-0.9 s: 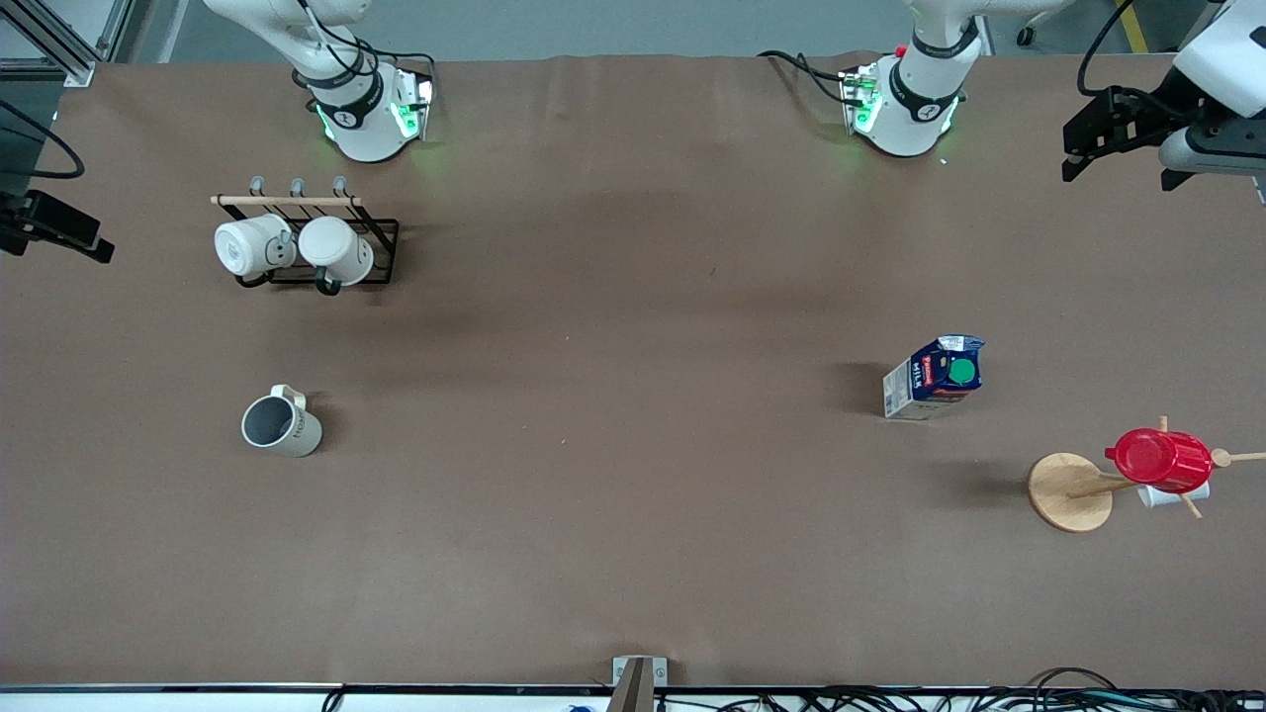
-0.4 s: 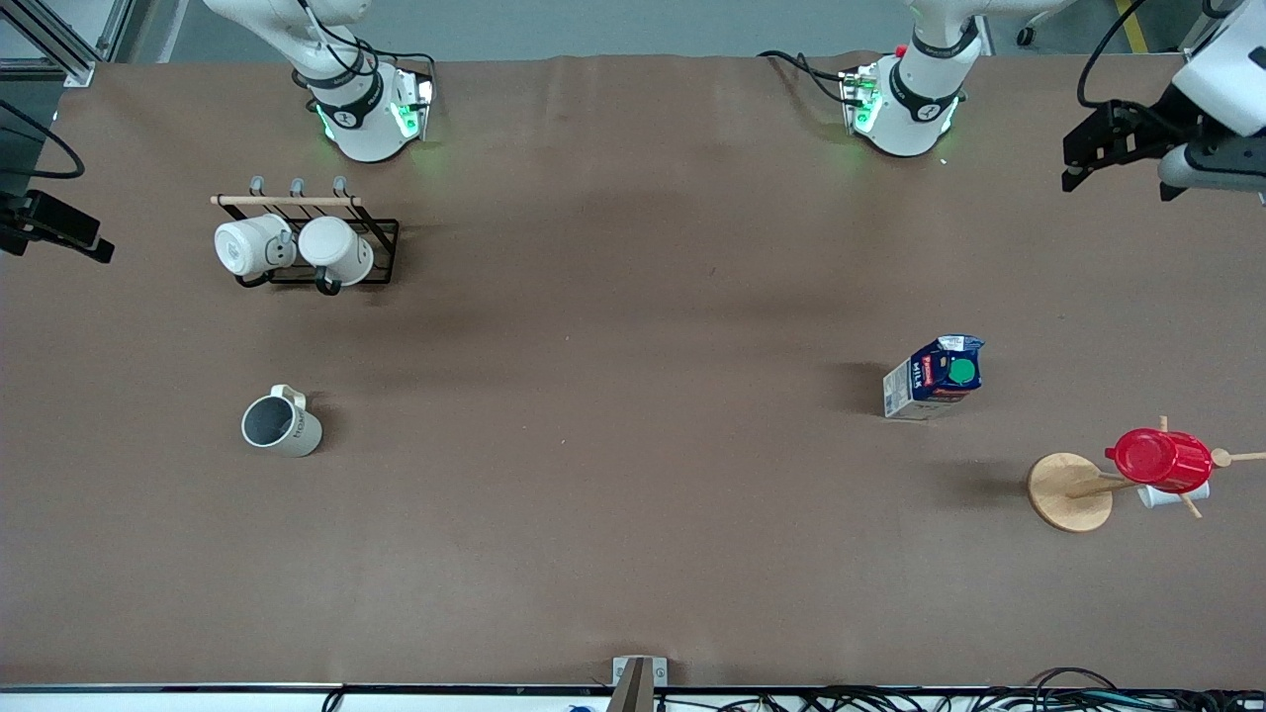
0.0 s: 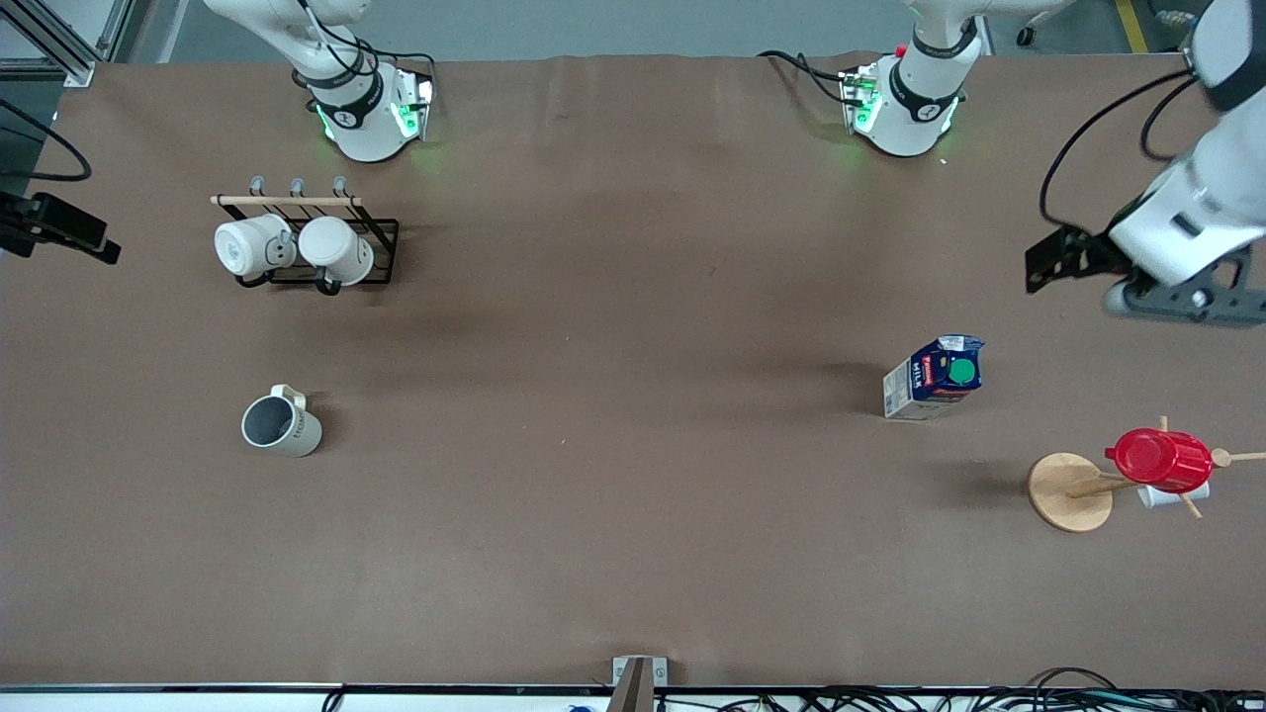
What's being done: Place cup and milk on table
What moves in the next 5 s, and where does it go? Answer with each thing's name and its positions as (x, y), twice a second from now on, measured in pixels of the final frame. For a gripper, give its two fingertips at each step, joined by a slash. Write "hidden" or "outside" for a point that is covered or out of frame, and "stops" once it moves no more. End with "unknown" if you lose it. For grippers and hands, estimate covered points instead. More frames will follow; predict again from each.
grey mug: (281, 421) (281, 421) (281, 421) (281, 421) (282, 421) (298, 410) (396, 390) (480, 381) (540, 378) (583, 376) (583, 376)
blue milk carton: (932, 378) (932, 378) (932, 378) (932, 378) (932, 378) (935, 384) (924, 388) (882, 388) (829, 389) (782, 391) (749, 396)
robot's left gripper: (1031, 290)/(1110, 297) (982, 341)/(1050, 348) (954, 365)/(1017, 372) (944, 366)/(1001, 370) (943, 369)/(983, 372) (947, 372)/(973, 373) (940, 375)/(965, 376) (862, 369)/(888, 366) (808, 376)/(833, 370) (783, 379)/(807, 371) (765, 393)/(789, 385)
robot's right gripper: (37, 250)/(115, 256) (133, 338)/(199, 335) (197, 399)/(254, 396) (221, 419)/(274, 415) (247, 423)/(275, 421) (267, 415)/(270, 415) (367, 386)/(370, 387) (489, 371)/(492, 372) (546, 374)/(548, 375) (555, 368)/(574, 372) (485, 361)/(540, 376)

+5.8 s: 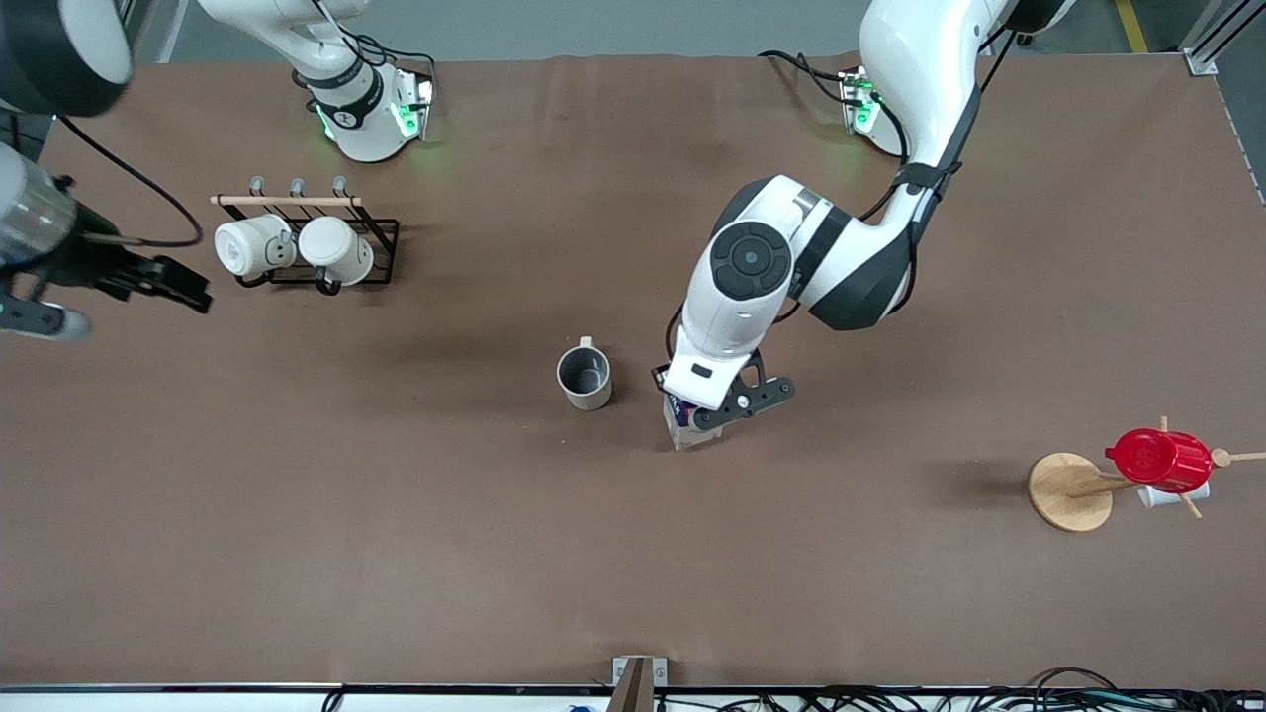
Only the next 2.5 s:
blue milk carton: (692, 403) (673, 387) (654, 370) (635, 354) stops
robot's left gripper: (685, 390)/(708, 381) (643, 359)/(666, 353) (631, 349)/(653, 344) (614, 341)/(651, 333) (615, 342)/(675, 329) (833, 326)/(916, 317)
robot's right gripper: (134, 295)/(207, 306) (1, 248)/(83, 264) (29, 230)/(110, 242) stops

